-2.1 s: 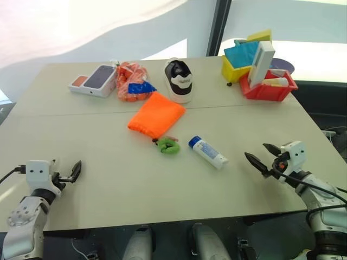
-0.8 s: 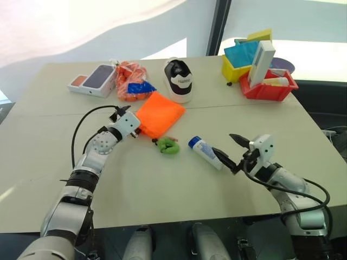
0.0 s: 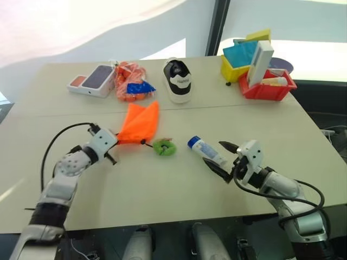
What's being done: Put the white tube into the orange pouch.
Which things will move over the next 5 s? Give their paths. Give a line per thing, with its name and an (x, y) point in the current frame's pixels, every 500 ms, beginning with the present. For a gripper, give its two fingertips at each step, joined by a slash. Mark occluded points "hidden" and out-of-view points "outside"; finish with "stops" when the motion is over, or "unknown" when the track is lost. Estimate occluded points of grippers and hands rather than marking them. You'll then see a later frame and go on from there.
orange drawstring pouch with green pull: (142, 127) (130, 140) (128, 141) (128, 141) (129, 139) (129, 138) (129, 136) (130, 134) (130, 134) (131, 136) (130, 138)
white tube with blue cap: (208, 152) (208, 152) (208, 152) (193, 155) (156, 163) (145, 162) (139, 152) (135, 145) (143, 146) (139, 144) (135, 144)
left gripper: (120, 141)/(119, 140) (118, 158)/(116, 157) (117, 157)/(115, 156) (119, 155)/(117, 154) (121, 150)/(119, 149) (124, 148)/(121, 146) (130, 148)/(128, 147) (135, 150)/(133, 148) (131, 153)/(130, 151) (138, 154)/(137, 152) (139, 154)/(137, 152)
right gripper: (203, 158)/(219, 142) (203, 158)/(219, 145) (202, 158)/(216, 148) (190, 161)/(200, 152) (156, 171)/(163, 158) (144, 169)/(151, 156) (139, 160)/(146, 149) (137, 155)/(144, 143) (146, 154)/(155, 142) (139, 152)/(146, 140) (138, 151)/(144, 140)

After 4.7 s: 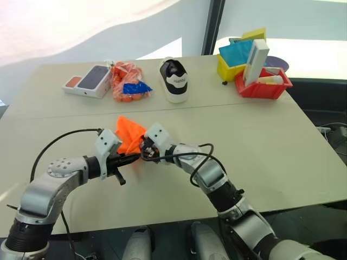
orange drawstring pouch with green pull: (132, 137) (130, 138) (127, 139) (127, 139) (126, 140) (123, 143) (124, 143) (127, 143) stops
white tube with blue cap: (137, 144) (134, 145) (132, 145) (131, 145) (128, 143) (123, 143) (122, 144) (123, 144) hidden hidden hidden
left gripper: (140, 155)/(139, 154) (137, 152)/(136, 151) (134, 149)/(133, 147) (134, 149)/(132, 147) (135, 152)/(133, 151) (120, 159)/(118, 157) (118, 159)/(110, 153) (125, 153)/(114, 143) (139, 147)/(130, 135) (154, 148)/(149, 134) (157, 152)/(153, 137)
right gripper: (136, 151)/(142, 139) (140, 151)/(146, 140) (145, 151)/(150, 142) (144, 154)/(147, 147) (140, 149)/(143, 143) (151, 150)/(154, 143) (158, 147)/(163, 141) (170, 141)/(175, 135) (183, 137)/(188, 132) (183, 136)/(187, 130) (182, 134)/(186, 129)

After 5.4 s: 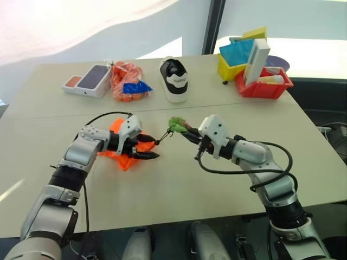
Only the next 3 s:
left gripper: (160, 155)/(156, 140) (160, 153)/(157, 142) (159, 149)/(157, 144) (160, 152)/(157, 139) (162, 150)/(160, 139) (160, 149)/(160, 144) (153, 151)/(153, 148)

